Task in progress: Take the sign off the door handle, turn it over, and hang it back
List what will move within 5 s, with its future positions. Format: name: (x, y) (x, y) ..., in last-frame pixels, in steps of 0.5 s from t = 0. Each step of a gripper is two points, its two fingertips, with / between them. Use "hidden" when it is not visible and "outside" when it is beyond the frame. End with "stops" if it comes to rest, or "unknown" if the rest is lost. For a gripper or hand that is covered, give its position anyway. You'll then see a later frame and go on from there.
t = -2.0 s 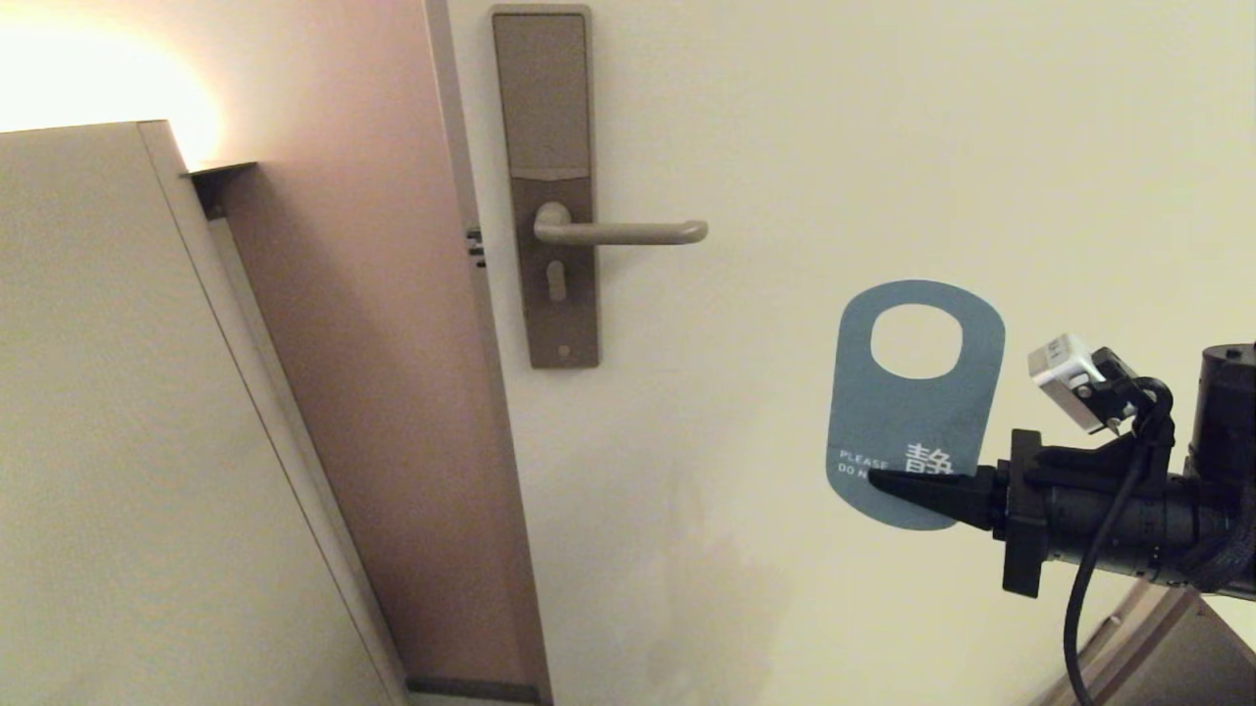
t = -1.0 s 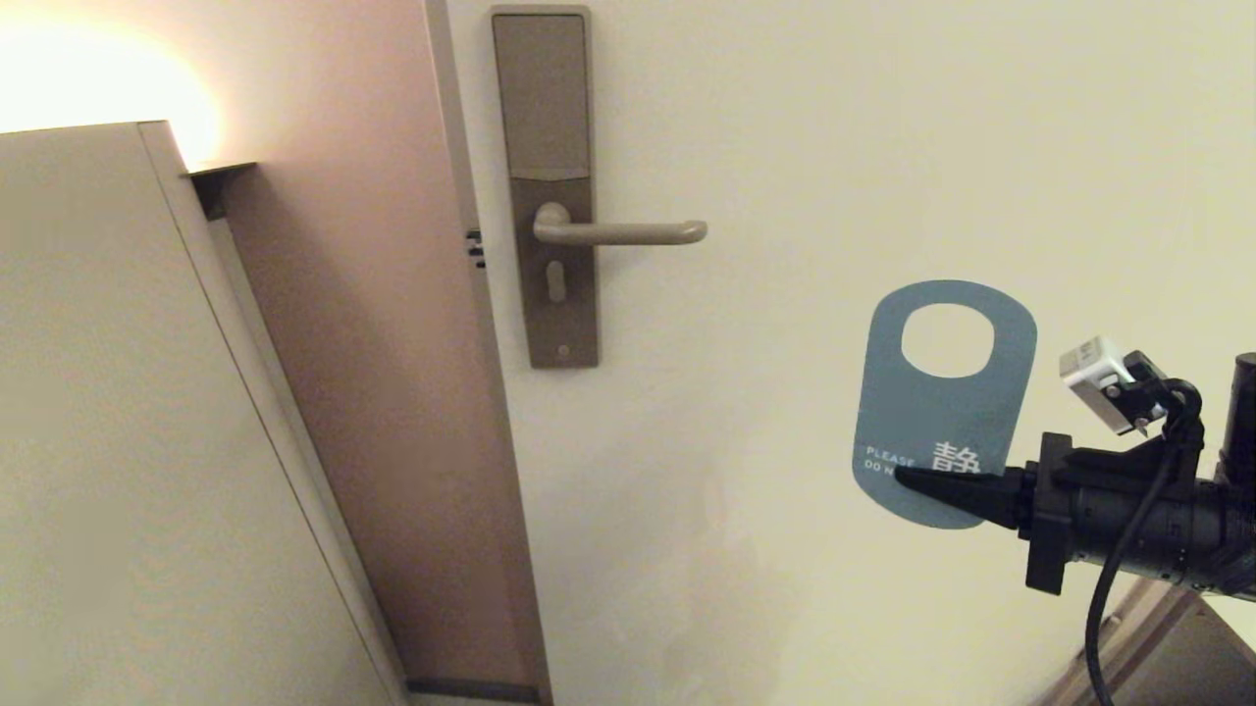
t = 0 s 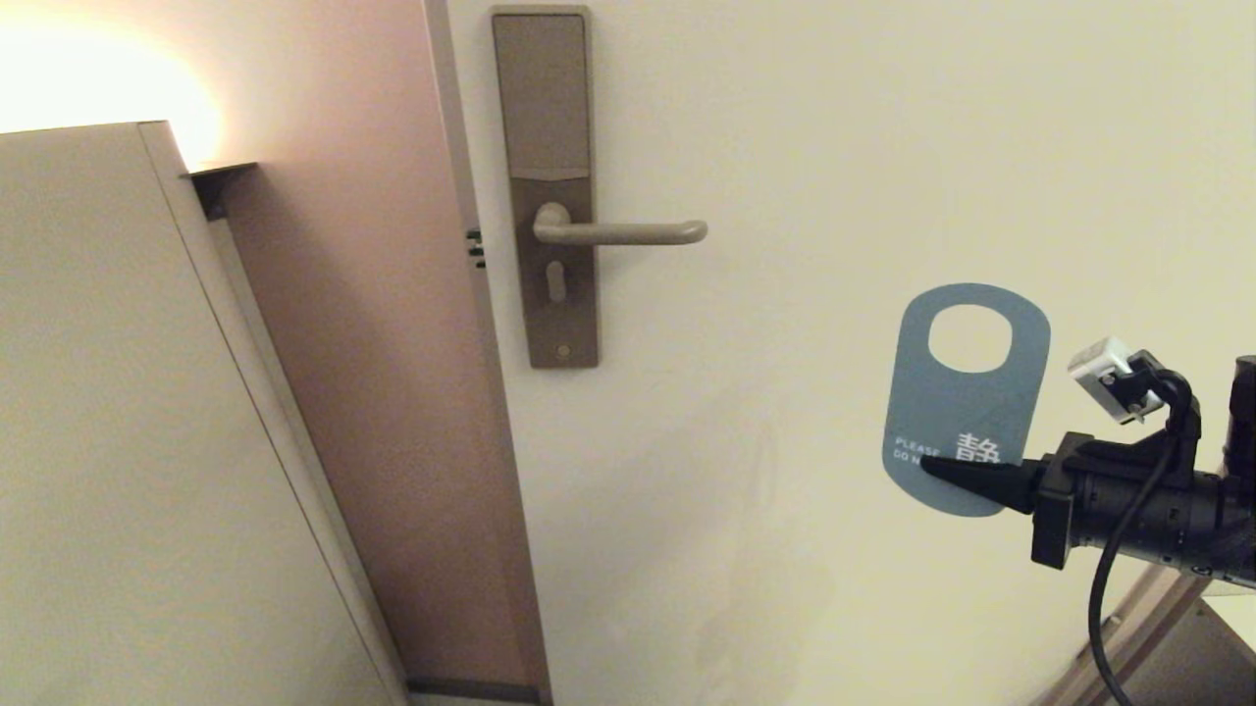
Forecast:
blue and white door hanger sign: (966, 400) (953, 371) (941, 343) (916, 313) (868, 279) (828, 271) (791, 272) (769, 278) (757, 270) (740, 269) (721, 271)
robot's right gripper: (926, 458)/(927, 457) (926, 452)/(927, 450) (916, 415)/(918, 414) (880, 367)/(881, 366) (837, 335)/(838, 334) (794, 330)/(796, 329) (765, 333)/(766, 332) (745, 339)/(746, 337) (735, 328)/(736, 327) (720, 325)/(721, 324) (699, 330)/(701, 329)

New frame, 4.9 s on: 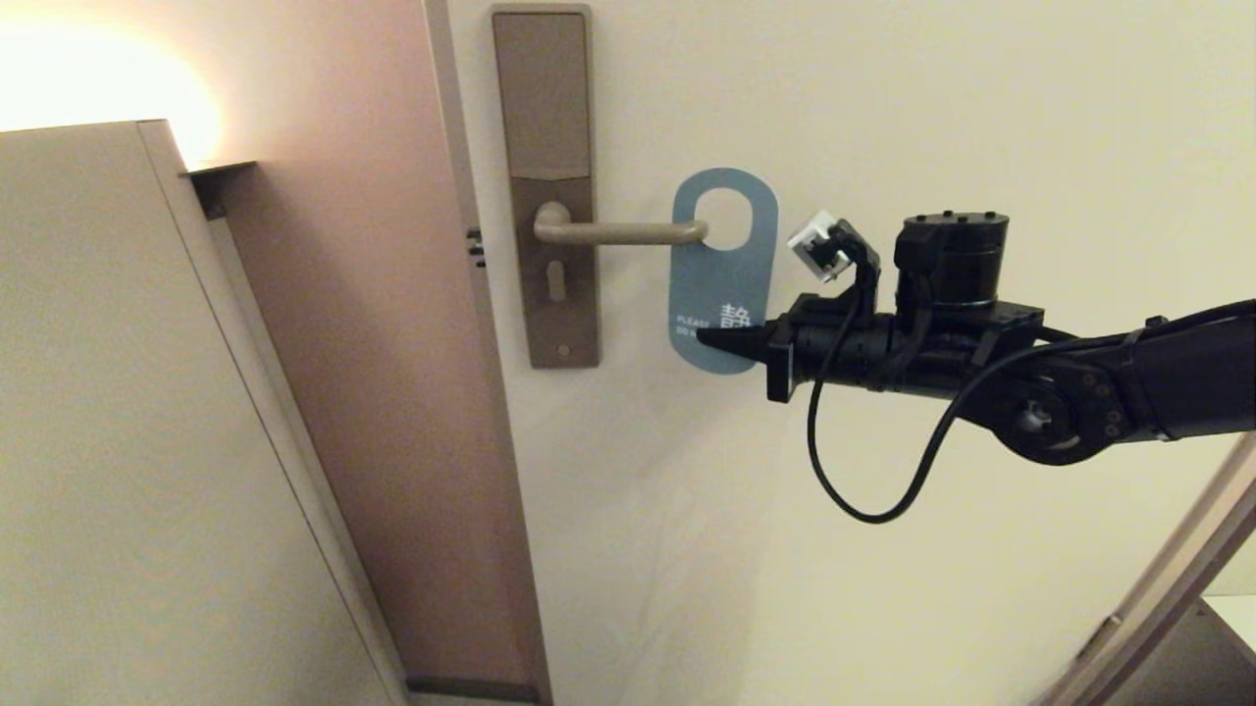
blue and white door hanger sign: (722, 271) (711, 276) (695, 283) (685, 287) (681, 291) (669, 298) (655, 305) stops
robot's right gripper: (701, 329)/(703, 328) (692, 335)/(693, 334) (672, 344)/(674, 342) (663, 348)/(665, 346) (657, 353)/(659, 351) (653, 361)/(663, 349) (640, 377)/(673, 337) (642, 377)/(683, 329) (648, 389)/(693, 339) (651, 392)/(697, 339) (656, 381)/(703, 330)

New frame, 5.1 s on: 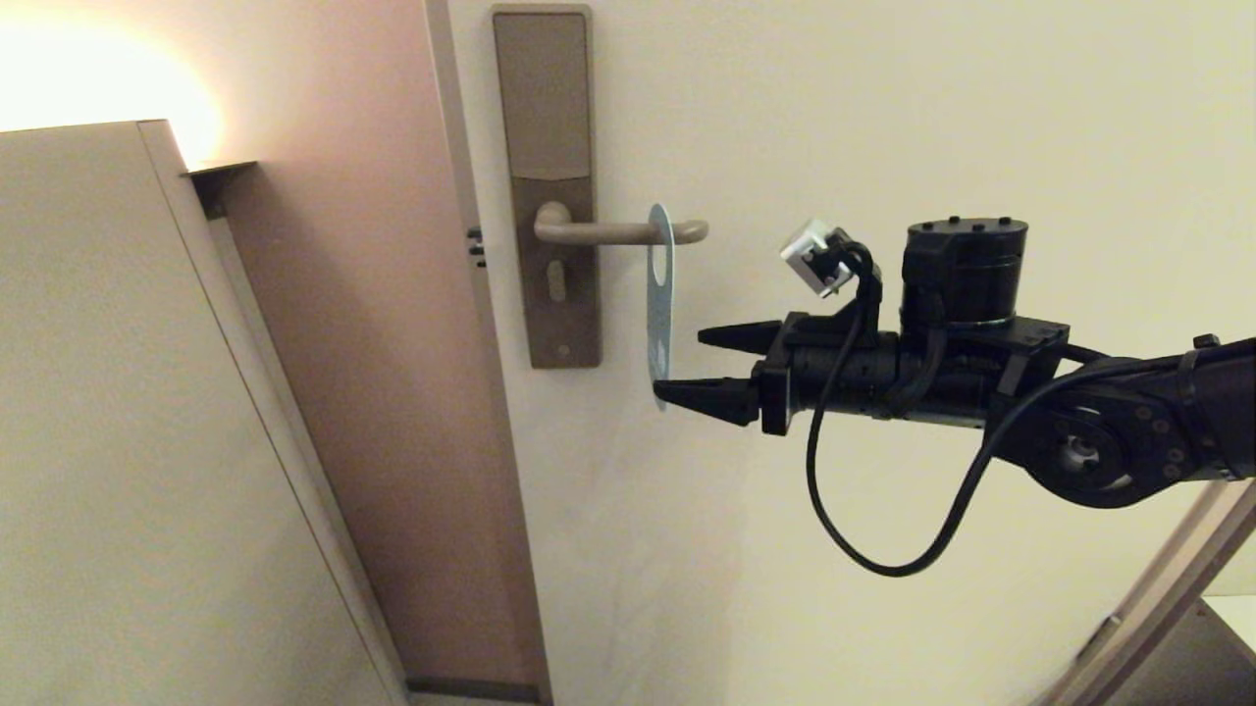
blue and white door hanger sign: (661, 308) (661, 308) (659, 308) (658, 308) (644, 302) (632, 295) (622, 292) (603, 292) (580, 293) (560, 295) (552, 295)
robot's right gripper: (657, 380)/(702, 330) (678, 355)/(688, 344) (685, 346)/(686, 345) (670, 339)/(671, 338) (624, 342)/(625, 341) (590, 341)/(591, 340) (570, 345)/(571, 344) (551, 322)/(553, 321) (531, 327)/(532, 325) (523, 325)/(525, 323) (538, 333)/(539, 332)

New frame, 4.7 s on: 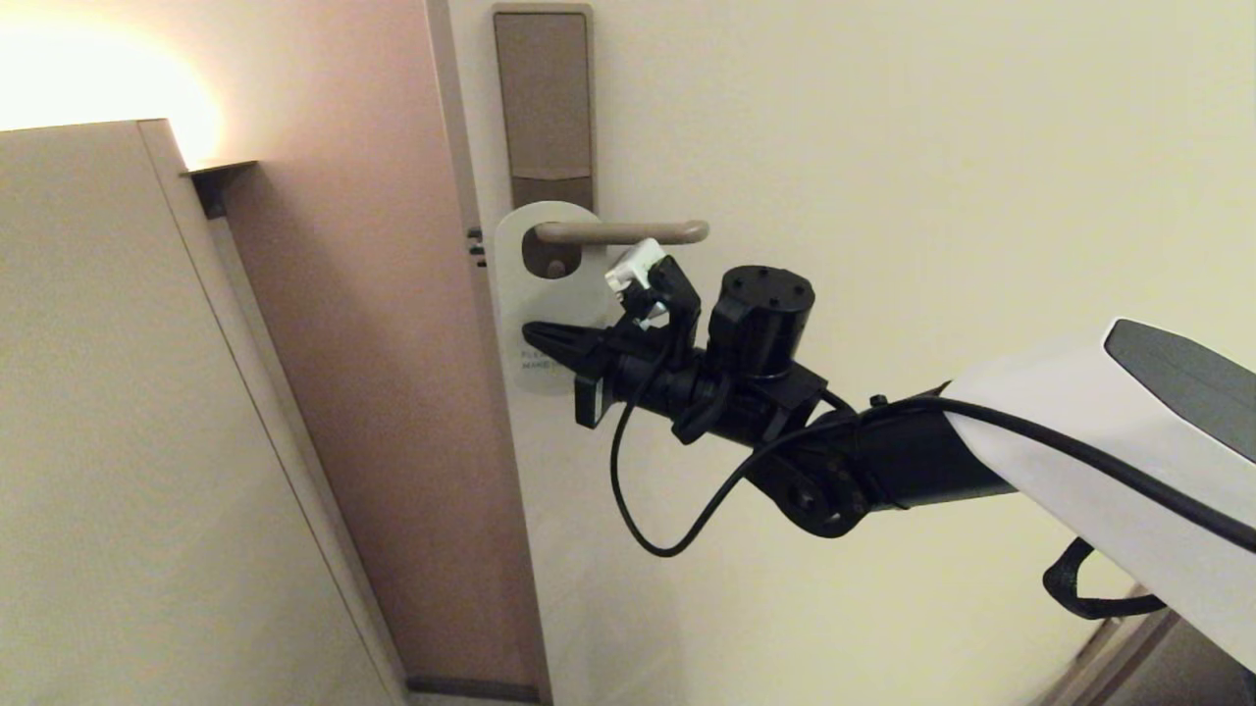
robot's right gripper: (526, 325)/(528, 324) (543, 334)/(545, 333) (553, 329)/(555, 328) (556, 326)/(558, 325) (575, 329)/(577, 327) (635, 362)/(637, 361) (823, 375)/(824, 374) (986, 427)/(987, 426) (1113, 486)/(1115, 486) (1210, 602)/(1211, 601) outside

